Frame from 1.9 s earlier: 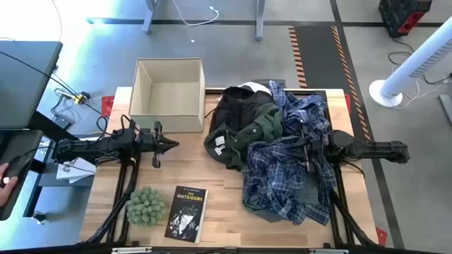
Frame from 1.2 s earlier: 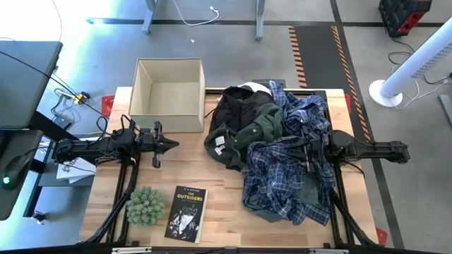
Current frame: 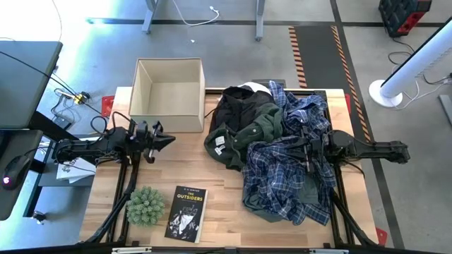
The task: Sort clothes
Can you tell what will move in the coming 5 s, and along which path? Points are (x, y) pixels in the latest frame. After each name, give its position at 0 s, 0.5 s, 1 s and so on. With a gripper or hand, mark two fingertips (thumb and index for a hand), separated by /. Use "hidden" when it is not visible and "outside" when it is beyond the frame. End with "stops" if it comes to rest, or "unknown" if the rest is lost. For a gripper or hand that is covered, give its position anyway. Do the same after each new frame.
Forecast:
dark green garment: (243, 136) (243, 136) (243, 136) (243, 136) (243, 136) (242, 135) (250, 118) (187, 78) (175, 79) (177, 89) (175, 92)
robot's left gripper: (175, 138)/(175, 138) (171, 126)/(171, 127) (199, 128)/(199, 128) (226, 135)/(226, 135) (253, 128)/(253, 137) (252, 136)/(252, 140) (251, 110)/(251, 111) (150, 48)/(151, 49) (162, 57)/(162, 58) (161, 80)/(163, 82) (156, 63)/(164, 70)

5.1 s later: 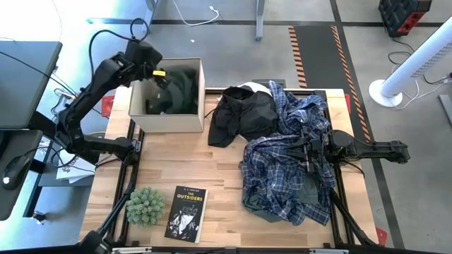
black garment: (242, 115) (242, 115) (242, 115) (242, 116) (243, 116) (210, 48) (175, 77) (169, 87) (171, 91) (172, 95) (172, 95)
robot's left gripper: (155, 63)/(164, 71) (185, 85)/(190, 96) (235, 98)/(237, 108) (246, 105)/(248, 113) (254, 102)/(254, 102) (174, 25)/(175, 26) (167, 50)/(167, 51) (183, 83)/(183, 83) (179, 87)/(182, 90) (173, 63)/(180, 71) (202, 109)/(202, 118)

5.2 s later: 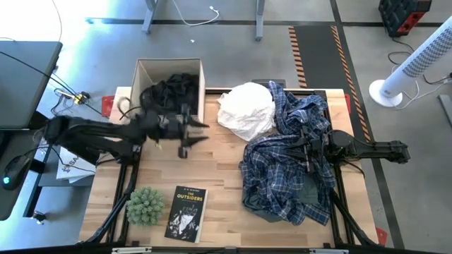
blue plaid garment: (285, 179) (285, 179) (284, 177) (256, 158) (222, 134) (197, 115) (185, 102) (174, 90) (167, 84) (167, 89) (168, 93)
robot's left gripper: (210, 127)/(209, 137) (257, 147)/(255, 157) (272, 157)/(269, 168) (265, 167)/(265, 167) (236, 134)/(236, 135) (115, 12)/(116, 13) (158, 14)/(159, 15) (141, 0)/(142, 1) (173, 70)/(173, 71) (180, 90)/(180, 91) (175, 89)/(177, 93)

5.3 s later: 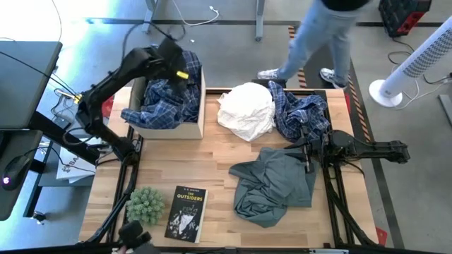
blue plaid garment: (168, 96) (168, 98) (169, 101) (172, 104) (176, 108) (174, 107) (175, 104) stops
beige fabric box: (168, 101) (168, 101) (169, 102) (172, 106) (174, 110) (174, 111) (174, 110) stops
human hand: (131, 252)/(125, 246) outside outside outside (133, 248)/(138, 230) (140, 241)/(145, 219) (125, 248)/(124, 230) (127, 249)/(128, 230) (123, 252)/(120, 243) (131, 248)/(131, 235) (139, 245)/(144, 226)
robot's left gripper: (175, 70)/(179, 76) (190, 65)/(192, 69) (191, 73)/(192, 75) (182, 66)/(183, 67) (185, 71)/(185, 71) (187, 67)/(186, 70) (178, 61)/(179, 69) (179, 72)/(180, 73) (179, 63)/(179, 63) (179, 69)/(179, 69) (187, 71)/(186, 74)

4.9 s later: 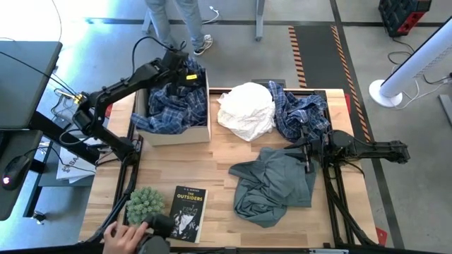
human hand: (141, 243)/(145, 224) (135, 250)/(136, 235) (143, 247)/(145, 230) (138, 248)/(140, 231) (134, 250)/(135, 233) (130, 251)/(130, 234) (132, 251)/(132, 235) (133, 251)/(133, 235) outside outside outside
robot's left gripper: (187, 72)/(186, 73) (186, 69)/(186, 78) (187, 72)/(187, 73) (182, 58)/(182, 58) (187, 75)/(187, 77) (180, 70)/(180, 74) (182, 74)/(182, 76) (181, 61)/(181, 61) (176, 93)/(176, 93) (176, 105)/(176, 105) (182, 122)/(182, 122)

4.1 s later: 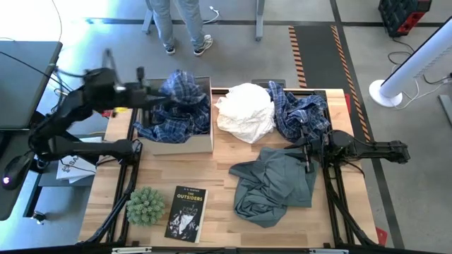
robot's left gripper: (172, 96)/(172, 96) (180, 111)/(180, 111) (181, 122)/(181, 122) (176, 102)/(176, 103) (188, 88)/(190, 91) (193, 114)/(193, 114) (192, 99)/(192, 99) (182, 107)/(182, 107) (186, 106)/(187, 107) (178, 90)/(184, 97) (190, 123)/(193, 128)

